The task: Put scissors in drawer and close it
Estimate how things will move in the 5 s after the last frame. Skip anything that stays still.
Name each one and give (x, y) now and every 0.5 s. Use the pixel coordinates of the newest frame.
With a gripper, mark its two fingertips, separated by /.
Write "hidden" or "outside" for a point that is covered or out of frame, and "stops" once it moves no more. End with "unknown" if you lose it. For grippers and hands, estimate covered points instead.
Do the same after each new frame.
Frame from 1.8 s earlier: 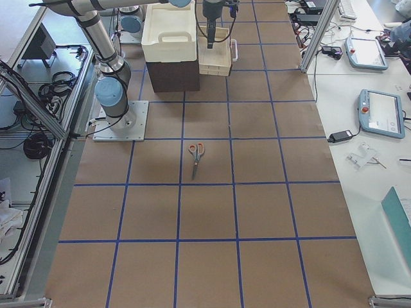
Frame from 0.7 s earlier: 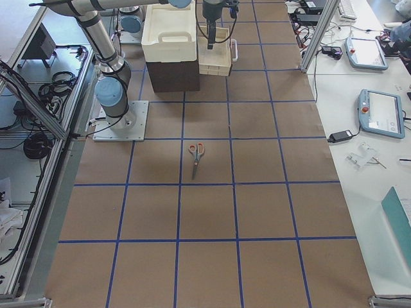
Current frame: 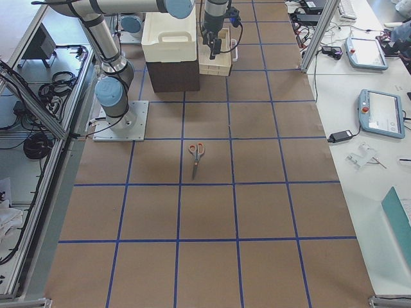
orange-handled scissors: (196, 158) (196, 158) (196, 158) (196, 158) (196, 158) (196, 158) (196, 158) (200, 154) (209, 145) (218, 136) (223, 110)
left gripper: (213, 59)/(205, 46) (213, 89)/(200, 78) (213, 119)/(195, 110) (212, 143)/(192, 137) (210, 151)/(190, 148) (208, 159)/(189, 159) (206, 160)/(190, 160) (207, 156)/(195, 157) (214, 147)/(205, 147) (222, 137)/(215, 137) (226, 111)/(221, 111)

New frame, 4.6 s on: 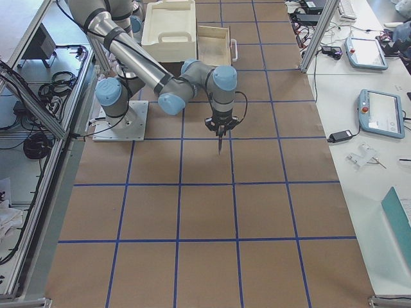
orange-handled scissors: (220, 133) (225, 101) (229, 69) (230, 45) (224, 47) (218, 48) (214, 49) stops
left gripper: (223, 135)/(218, 135) (227, 103)/(222, 103) (231, 70)/(226, 70) (233, 47)/(227, 47) (228, 46)/(220, 46) (224, 45)/(213, 45) (224, 46)/(210, 46) (240, 50)/(219, 48) (236, 49)/(221, 45) (231, 47)/(223, 41) (226, 45)/(224, 37)

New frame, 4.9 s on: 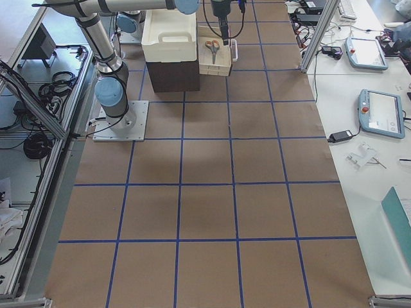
orange-handled scissors: (213, 50) (213, 50) (213, 50) (213, 50) (213, 50) (213, 50) (212, 49) (209, 49) (207, 49) (204, 49) (202, 48)
wooden drawer with white handle: (215, 51) (215, 51) (215, 51) (215, 51) (215, 51) (214, 50) (213, 50) (211, 50) (209, 49) (206, 49) (204, 49)
right gripper: outside outside outside (243, 49)/(243, 44) (240, 52)/(240, 47) (236, 52)/(236, 48) (233, 50)/(233, 47) (230, 49)/(230, 46) (227, 48)/(227, 45) (225, 48)/(225, 45) (223, 47)/(223, 44)

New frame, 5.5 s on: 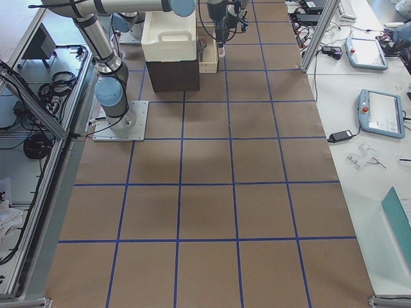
wooden drawer with white handle: (202, 49) (199, 49) (196, 49) (193, 49) (191, 49) (188, 49) stops
left gripper: (221, 47)/(220, 39) (218, 49)/(217, 40) (215, 50)/(214, 41) stops
right gripper: (221, 47)/(221, 44) (218, 47)/(218, 44) (214, 47)/(214, 44) (211, 47)/(211, 44) (208, 47)/(208, 44) (206, 47)/(206, 44) (204, 48)/(204, 45) (203, 48)/(203, 44) (201, 47)/(201, 44) outside outside

